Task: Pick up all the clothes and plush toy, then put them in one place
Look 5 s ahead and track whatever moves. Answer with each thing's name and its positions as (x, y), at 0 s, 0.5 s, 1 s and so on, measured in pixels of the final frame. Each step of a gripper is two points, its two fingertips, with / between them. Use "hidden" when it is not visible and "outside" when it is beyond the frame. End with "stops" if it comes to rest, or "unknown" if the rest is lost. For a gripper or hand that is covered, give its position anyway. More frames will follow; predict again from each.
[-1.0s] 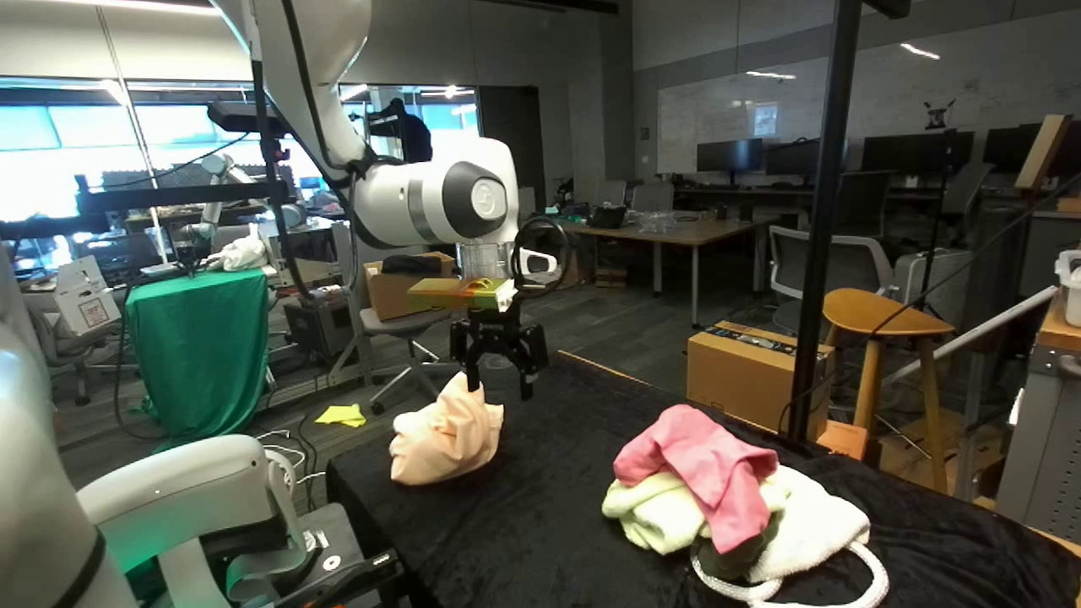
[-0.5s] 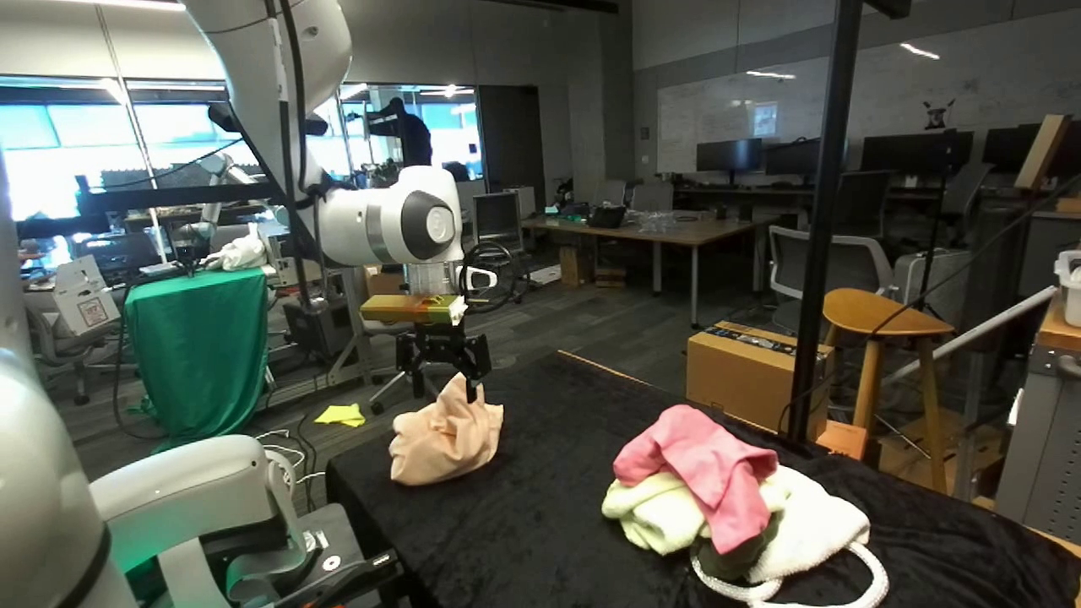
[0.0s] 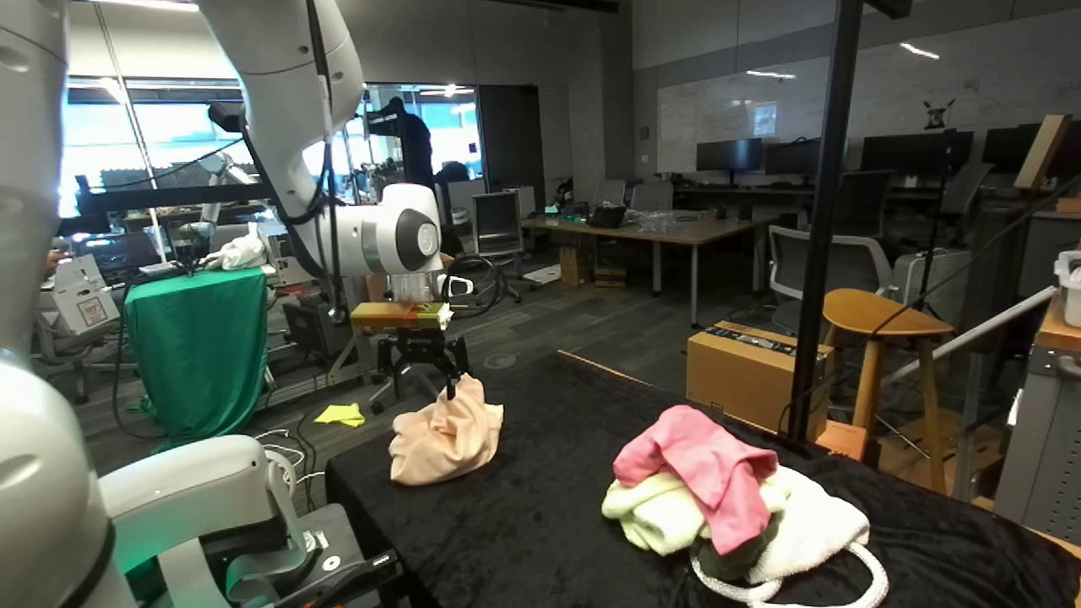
peach cloth: (448, 436) (448, 436) (448, 436) (447, 436) (446, 439) (445, 440) (444, 441) (455, 433) (469, 424) (556, 399) (644, 370)
gripper: (451, 396)/(404, 395) (457, 390)/(411, 392) (461, 392)/(416, 393) (464, 399)/(420, 400) (470, 412)/(426, 414) (467, 418)/(431, 419) (456, 421)/(445, 422) (465, 411)/(459, 412) (505, 385)/(499, 385) (591, 335)/(584, 335) (676, 274)/(668, 275)

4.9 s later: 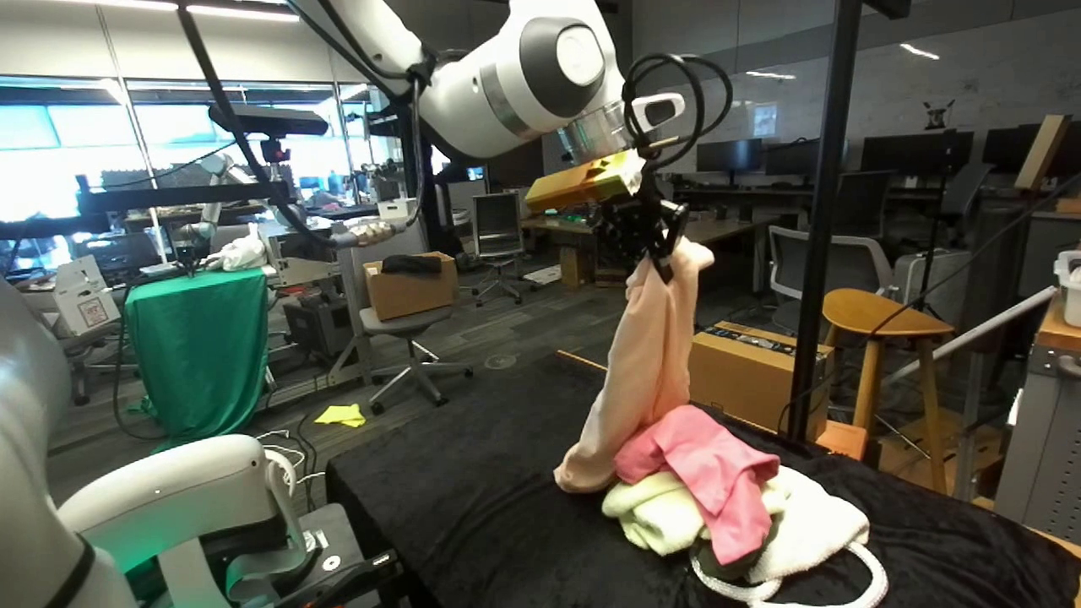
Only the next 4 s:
peach cloth: (638, 372) (680, 363) (697, 392) (690, 432) (692, 434) (703, 437) (709, 449) stops
gripper: (668, 279)/(660, 280) (728, 262)/(720, 263) (748, 348)/(739, 347) (734, 424)/(726, 422) (741, 423)/(708, 413) (705, 384)/(650, 371) (621, 356)/(567, 342) (566, 347)/(507, 333) (549, 344)/(485, 329)

